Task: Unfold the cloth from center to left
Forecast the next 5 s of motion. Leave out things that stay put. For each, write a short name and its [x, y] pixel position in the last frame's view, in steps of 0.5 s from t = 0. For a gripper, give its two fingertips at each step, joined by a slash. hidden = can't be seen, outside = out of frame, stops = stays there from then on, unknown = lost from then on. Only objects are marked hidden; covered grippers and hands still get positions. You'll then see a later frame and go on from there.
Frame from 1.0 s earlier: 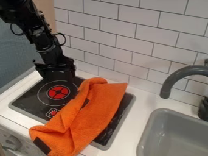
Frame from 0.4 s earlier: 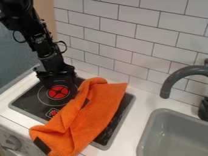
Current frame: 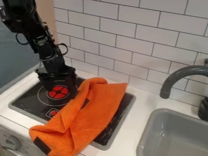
orange cloth: [83, 117] [83, 117] [83, 117] [83, 117] [82, 117] [81, 116] [76, 114] [70, 112] [64, 110] [51, 110] [49, 109]
black robot gripper: [50, 91]/[73, 93] [55, 91]/[75, 96] [62, 92]/[82, 96] [67, 93]/[85, 95] [72, 96]/[83, 96] [74, 96]/[78, 96] [62, 88]/[67, 88] [51, 80]/[55, 80] [38, 76]/[43, 76] [29, 79]/[33, 79] [23, 78]/[29, 79]

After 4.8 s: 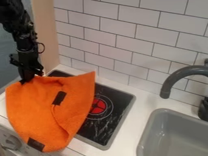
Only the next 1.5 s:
black robot gripper: [25, 81]/[29, 81] [21, 75]/[30, 77] [17, 68]/[32, 72] [13, 63]/[33, 68]

